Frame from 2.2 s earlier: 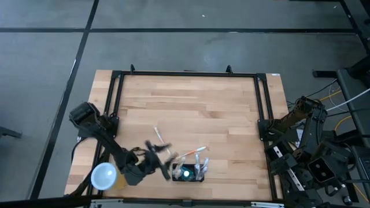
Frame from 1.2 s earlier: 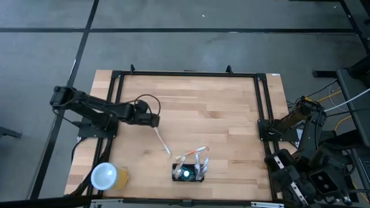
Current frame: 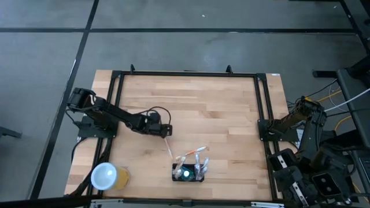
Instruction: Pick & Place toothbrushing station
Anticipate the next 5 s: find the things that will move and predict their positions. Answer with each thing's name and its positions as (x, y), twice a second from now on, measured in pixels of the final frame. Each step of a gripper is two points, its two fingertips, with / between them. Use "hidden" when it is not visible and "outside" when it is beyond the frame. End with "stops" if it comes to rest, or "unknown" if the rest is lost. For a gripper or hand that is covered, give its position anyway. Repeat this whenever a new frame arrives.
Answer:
white wrapped toothbrush: (168, 145) (173, 133) (171, 138) (173, 153) (176, 160) (176, 162) stops
robot's left gripper: (163, 130)/(165, 130) (180, 118)/(180, 118) (171, 131)/(171, 131) (172, 145)/(172, 145) (174, 154)/(174, 154) (175, 162)/(175, 162) (173, 161)/(175, 165) (173, 139)/(177, 146) (161, 122)/(164, 126) (165, 137)/(167, 142) (168, 142)/(168, 148)
robot's right gripper: outside/(280, 191) outside/(284, 192) outside/(283, 191) outside/(283, 190) outside/(283, 190) outside/(283, 191) outside/(284, 196) outside/(286, 199) outside/(284, 199) outside/(285, 194) (296, 182)/(286, 162)

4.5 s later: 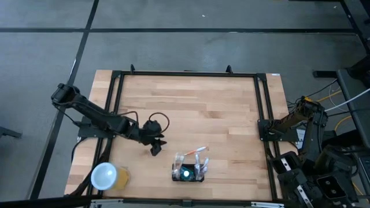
orange and white wrapped toothbrush: (193, 153) (193, 153) (193, 153) (193, 153) (193, 153) (193, 153) (190, 150) (176, 143) (155, 144) hidden hidden
robot's left gripper: (165, 137)/(167, 142) (168, 142)/(168, 148) (178, 144)/(178, 150) (177, 150)/(177, 156) (177, 153)/(176, 159) (180, 153)/(179, 159) (179, 153)/(179, 153) (167, 143)/(167, 144) (142, 140)/(142, 141) (142, 161)/(141, 162) (145, 170)/(145, 171)
robot's right gripper: outside/(285, 194) (296, 182)/(286, 162) (278, 136)/(271, 122) (279, 119)/(272, 107) (272, 118)/(265, 107) (274, 119)/(266, 108) (272, 118)/(264, 107) (270, 133)/(262, 119) (278, 182)/(267, 161) outside/(276, 192) outside/(280, 197)

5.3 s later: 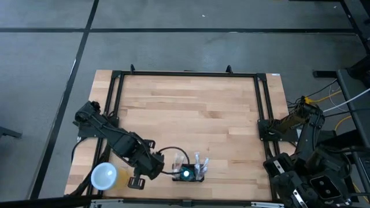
orange and white wrapped toothbrush: (162, 172) (165, 172) (165, 172) (170, 173) (174, 171) (173, 176) (168, 184) hidden hidden (169, 166) (167, 171)
robot's left gripper: (148, 169)/(148, 170) (151, 169)/(151, 170) (149, 167)/(149, 168) (152, 170)/(152, 171) (160, 164)/(160, 165) (162, 167)/(162, 168) (156, 175)/(156, 176) (157, 174)/(157, 175) (171, 152)/(171, 152) (169, 140)/(169, 141) (153, 172)/(152, 173)
robot's right gripper: outside/(283, 200) outside/(285, 207) outside outside outside outside outside outside outside outside outside

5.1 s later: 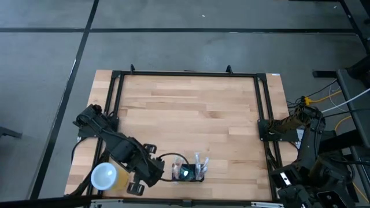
orange and white wrapped toothbrush: (166, 173) (164, 170) (169, 172) (173, 172) (173, 171) (173, 172) (173, 173) (175, 175) (176, 179) stops
robot's left gripper: (150, 174)/(149, 175) (146, 172)/(146, 173) (153, 170)/(153, 171) (157, 169)/(157, 171) (163, 159)/(162, 170) (159, 150)/(159, 161) (153, 160)/(153, 166) (170, 163)/(170, 164) (170, 168)/(170, 169) (165, 159)/(165, 163) (167, 163)/(168, 170)

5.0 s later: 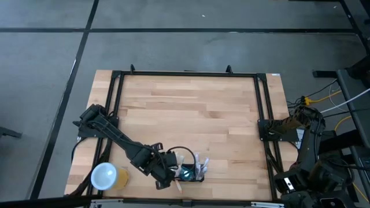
robot's left gripper: (167, 163)/(168, 170) (163, 127)/(166, 134) (158, 110)/(157, 118) (150, 100)/(150, 108) (145, 99)/(146, 106) (146, 102)/(148, 108) (146, 102)/(149, 109) (146, 102)/(149, 109) (146, 102)/(149, 109) (146, 102)/(149, 109) (147, 114)/(147, 121)
robot's right gripper: outside outside/(268, 207) (256, 192)/(253, 174) (238, 155)/(235, 144) (232, 139)/(230, 130) (226, 137)/(225, 129) (225, 135)/(225, 129) (230, 130)/(228, 122) (230, 124)/(229, 116) (228, 122)/(228, 114) (228, 121)/(228, 114)

